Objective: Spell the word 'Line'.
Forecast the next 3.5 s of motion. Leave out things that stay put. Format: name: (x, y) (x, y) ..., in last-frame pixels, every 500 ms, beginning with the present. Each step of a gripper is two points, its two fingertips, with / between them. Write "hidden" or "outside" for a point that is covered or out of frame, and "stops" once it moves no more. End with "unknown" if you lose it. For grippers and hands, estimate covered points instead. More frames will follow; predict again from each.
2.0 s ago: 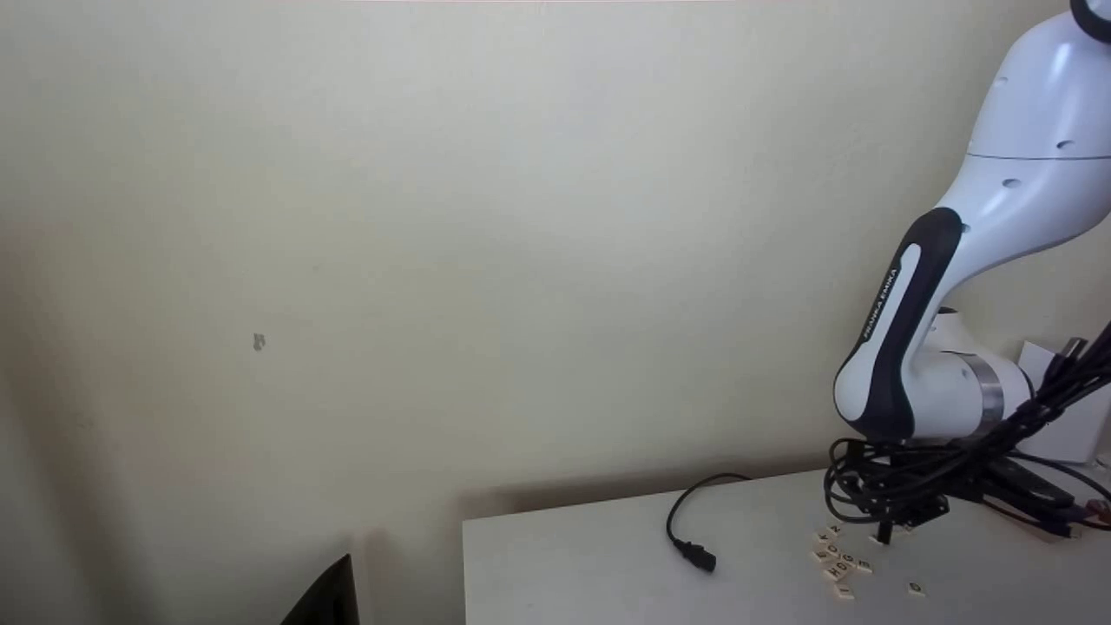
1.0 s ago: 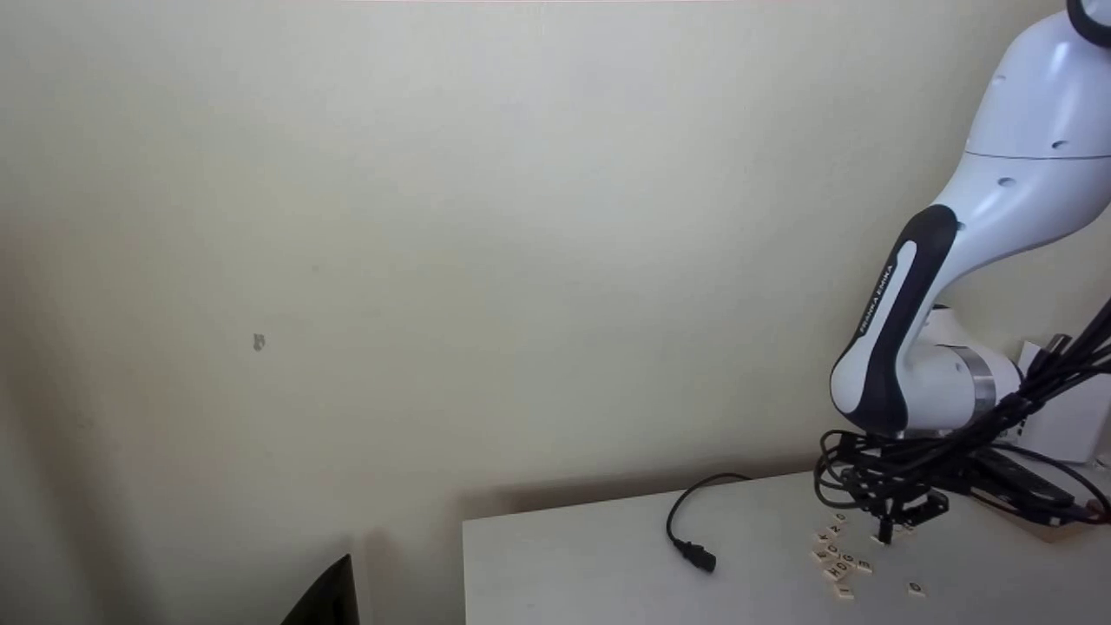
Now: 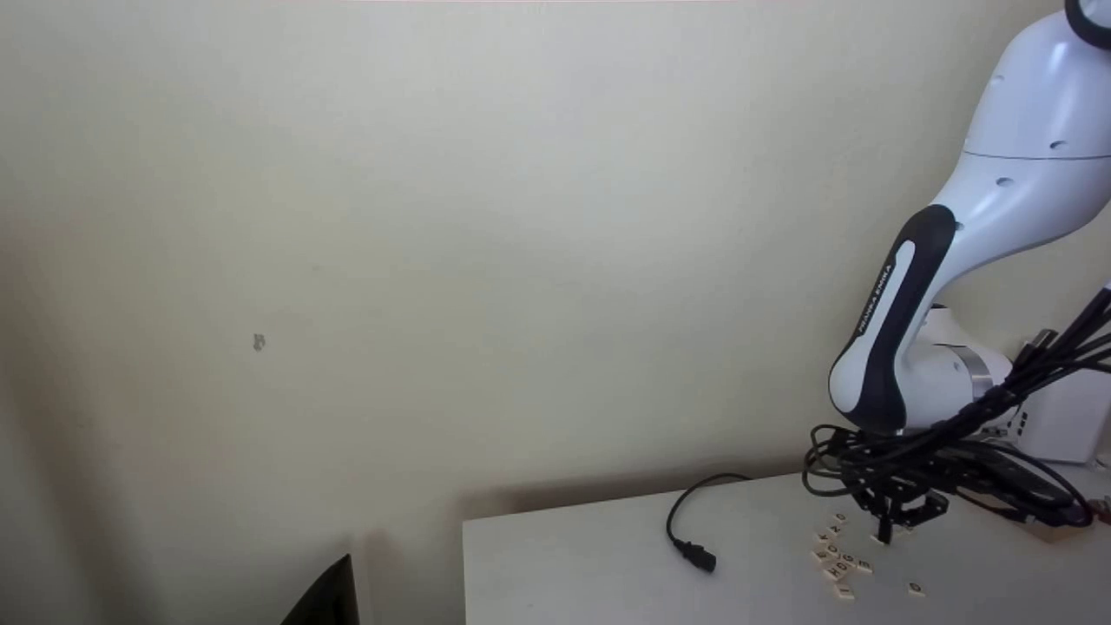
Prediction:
gripper: (886, 540)/(886, 540) (887, 540)/(887, 539) (889, 537)/(888, 537) (885, 529)/(885, 528) (890, 517)/(890, 517) (911, 513)/(910, 513) (940, 506)/(924, 504) (978, 496)/(925, 491)

